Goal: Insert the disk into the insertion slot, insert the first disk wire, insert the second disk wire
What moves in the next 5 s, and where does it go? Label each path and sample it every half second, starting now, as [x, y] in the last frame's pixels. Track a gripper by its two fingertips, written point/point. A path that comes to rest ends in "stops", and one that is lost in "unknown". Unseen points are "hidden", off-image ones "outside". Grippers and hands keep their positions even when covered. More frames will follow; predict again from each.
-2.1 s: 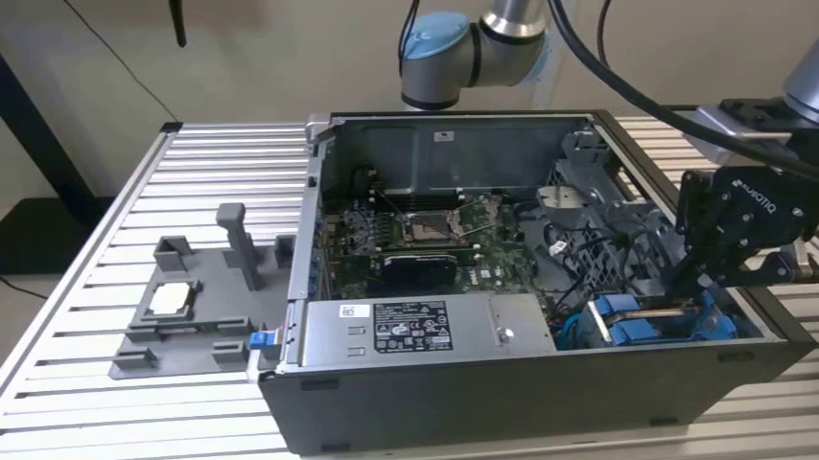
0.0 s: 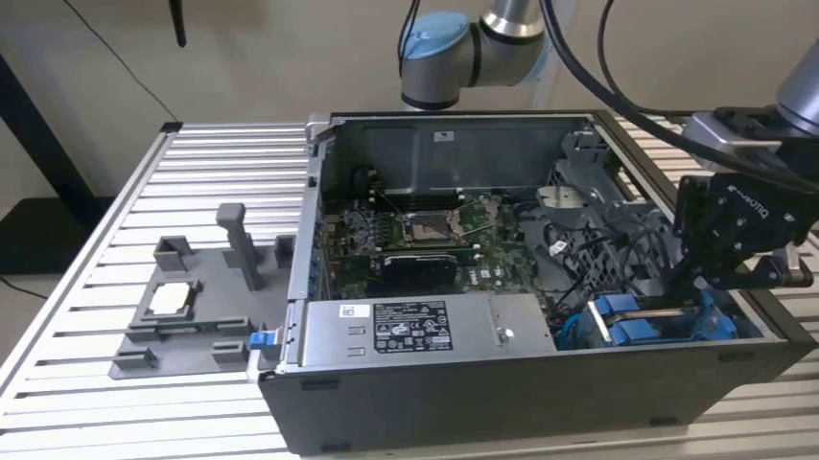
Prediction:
gripper: [673, 289]/[678, 296] [671, 291]/[676, 299] [670, 291]/[676, 300] [676, 279]/[685, 293] [687, 263]/[698, 278] [700, 246]/[711, 261] [713, 228]/[725, 243] [722, 216]/[735, 231] stops

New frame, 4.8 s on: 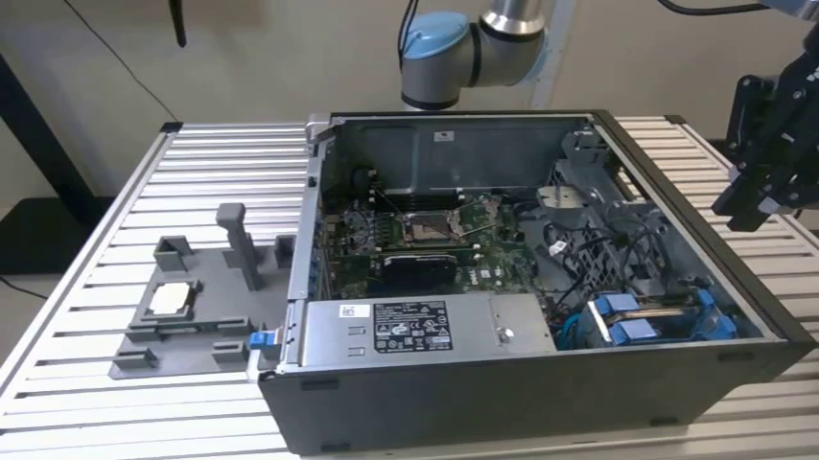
gripper: [723, 214]/[736, 229] [722, 214]/[735, 228] [698, 208]/[709, 222] [669, 205]/[679, 218] [654, 202]/[663, 215] [642, 200]/[651, 213] [637, 203]/[646, 216] [632, 208]/[641, 220] [628, 213]/[638, 225] [619, 218]/[629, 230] [608, 225]/[618, 238]

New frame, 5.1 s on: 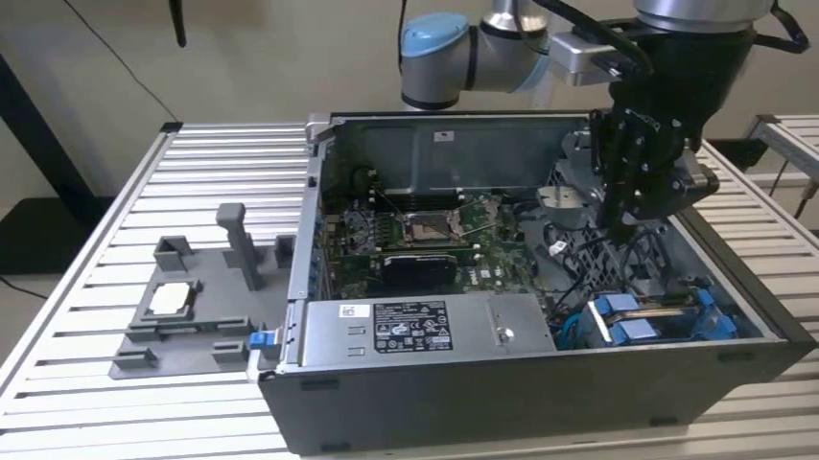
black disk cable with connector: [592, 257] [592, 257] [592, 257] [592, 257] [592, 257] [592, 257] [592, 257] [593, 258] [594, 261] [600, 265] [605, 269]
gripper: [608, 226]/[618, 238] [606, 229]/[617, 241] [605, 233]/[615, 245] [603, 235]/[614, 247] [604, 238]/[611, 246] [605, 240]/[609, 245] [605, 240]/[609, 244] [606, 244]/[609, 248] [607, 250]/[610, 255] [614, 259]/[618, 264] [623, 269]/[627, 274]

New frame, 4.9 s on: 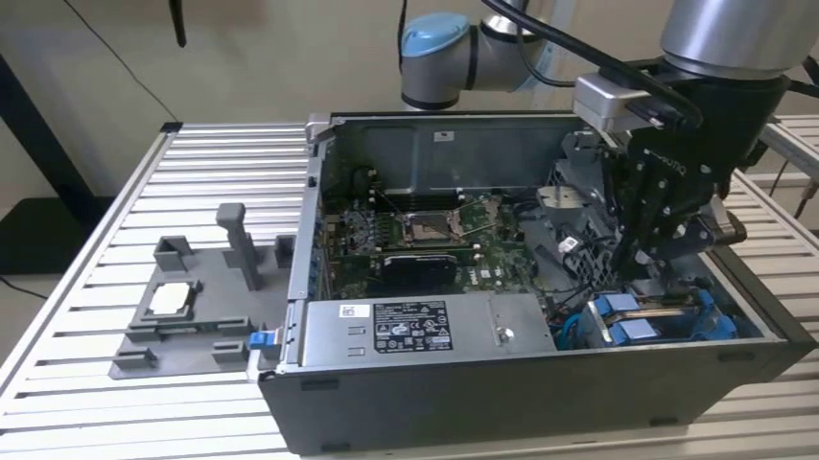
gripper: [621, 267]/[625, 272] [630, 277]/[634, 282] [635, 284]/[639, 289] [631, 279]/[636, 284] [635, 279]/[639, 284] [636, 280]/[640, 285] [637, 281]/[641, 286] stops

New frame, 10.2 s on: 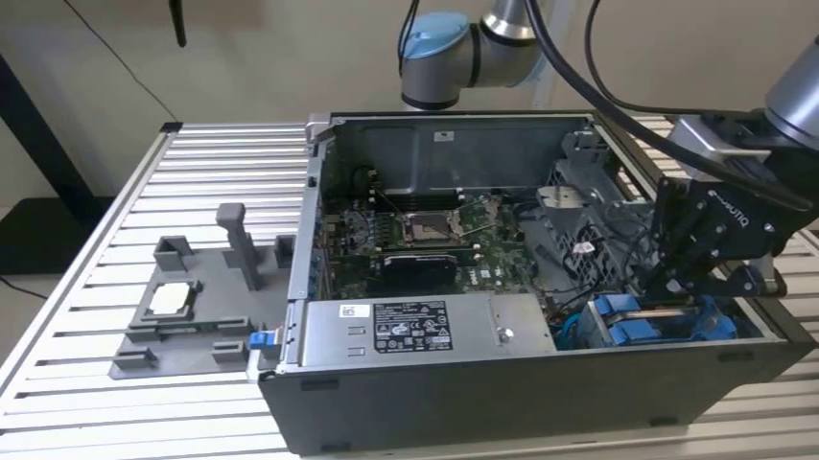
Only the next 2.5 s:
gripper: [649, 291]/[652, 296] [648, 292]/[652, 298] [648, 292]/[652, 299] [648, 287]/[655, 299] [654, 277]/[662, 290] [660, 268]/[669, 281]

